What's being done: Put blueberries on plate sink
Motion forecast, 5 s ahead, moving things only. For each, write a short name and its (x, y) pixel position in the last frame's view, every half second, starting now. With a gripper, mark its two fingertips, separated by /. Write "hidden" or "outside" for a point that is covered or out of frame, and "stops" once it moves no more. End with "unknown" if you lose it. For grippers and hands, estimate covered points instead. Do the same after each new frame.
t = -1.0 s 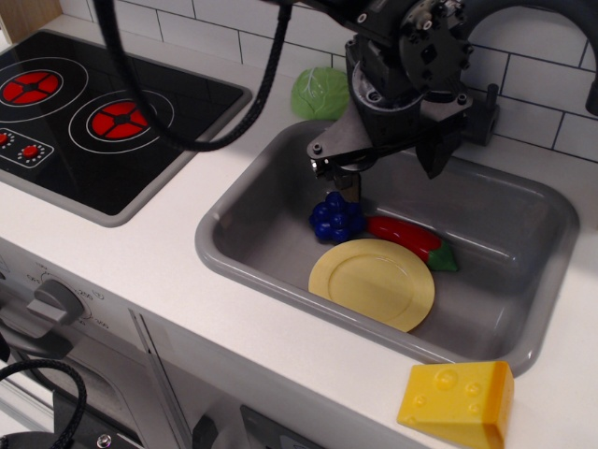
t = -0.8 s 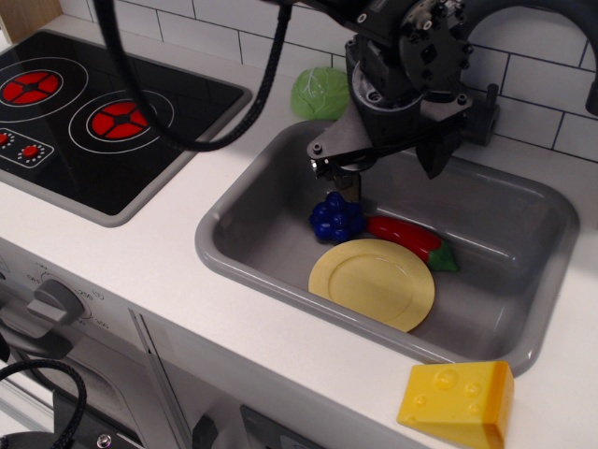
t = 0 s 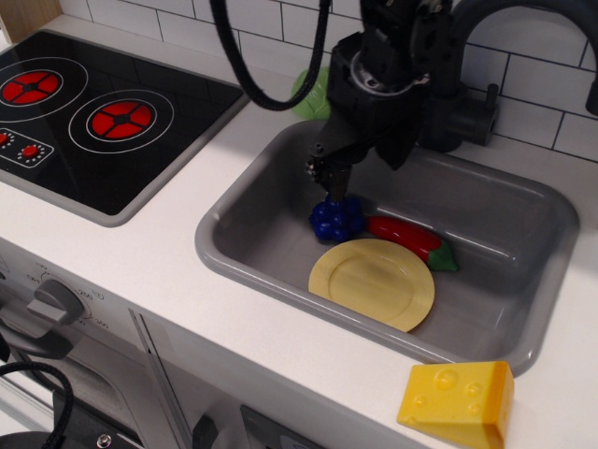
blue toy blueberry cluster: (337, 218) (337, 218) (337, 218) (337, 218) (337, 218) (337, 217) (338, 198) (348, 197) (376, 249) (364, 275) (361, 280)
black robot gripper: (335, 203)/(395, 169) (323, 211)/(373, 178) (320, 219)/(365, 184) (322, 222)/(364, 188) (324, 224)/(363, 193) (324, 232)/(358, 202) (329, 215)/(361, 188) (335, 215)/(371, 187) (358, 265)/(402, 239) (341, 280)/(402, 249) (352, 248)/(424, 218)

